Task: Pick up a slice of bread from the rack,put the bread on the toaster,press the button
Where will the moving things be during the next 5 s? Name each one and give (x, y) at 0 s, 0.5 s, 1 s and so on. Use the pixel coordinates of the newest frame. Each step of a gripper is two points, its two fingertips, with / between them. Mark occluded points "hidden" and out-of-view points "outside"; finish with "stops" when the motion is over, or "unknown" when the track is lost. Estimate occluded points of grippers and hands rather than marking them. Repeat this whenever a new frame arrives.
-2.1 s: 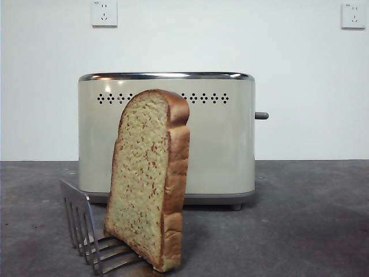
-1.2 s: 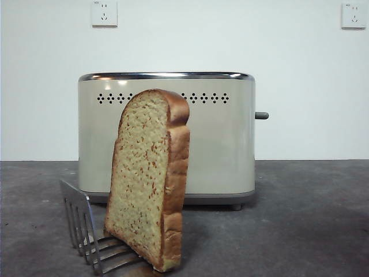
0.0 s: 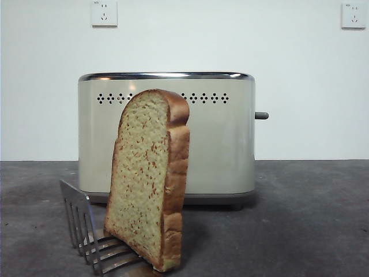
slice of bread: (148, 180) (148, 180) (148, 180) (148, 180) (148, 180) (148, 180) (148, 180) (147, 180) (146, 175) (148, 135) (153, 42)
metal toast rack: (116, 227) (116, 227) (116, 227) (116, 227) (116, 227) (116, 227) (116, 227) (116, 227) (122, 225) (152, 212) (152, 212)
left gripper: outside (50, 23)/(54, 20) (97, 6)/(102, 3) outside outside (114, 22)/(120, 17) (119, 64)/(138, 51) (120, 112)/(159, 86) (123, 133)/(154, 108) (134, 86)/(142, 80) (132, 3)/(139, 1)

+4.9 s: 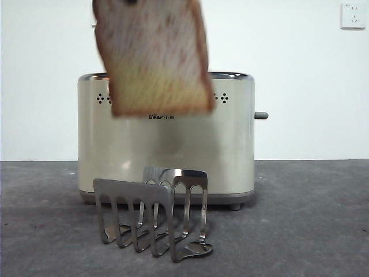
slice of bread: (153, 47) (156, 3) (154, 12) (162, 30) (162, 39) (163, 69) (161, 81) stops
left gripper: (132, 3)/(139, 1) outside outside outside (155, 19)/(157, 18) (159, 48)/(161, 47) (157, 60)/(159, 59) outside outside outside outside

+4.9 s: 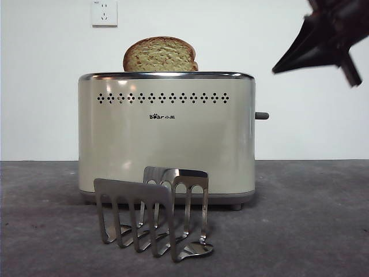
slice of bread: (161, 81) (161, 81) (161, 105) (161, 114) (161, 114) (161, 114) (160, 94) (160, 86) stops
grey toaster lever: (262, 115) (262, 115) (262, 136) (261, 149) (261, 151) (261, 146) (262, 126) (262, 119) stops
right gripper: (272, 70)/(274, 73) (262, 100)/(264, 104) (257, 128)/(259, 132) (257, 141)/(259, 145) (257, 143)/(259, 147) (261, 138)/(263, 142) (269, 87)/(271, 90) outside outside outside outside

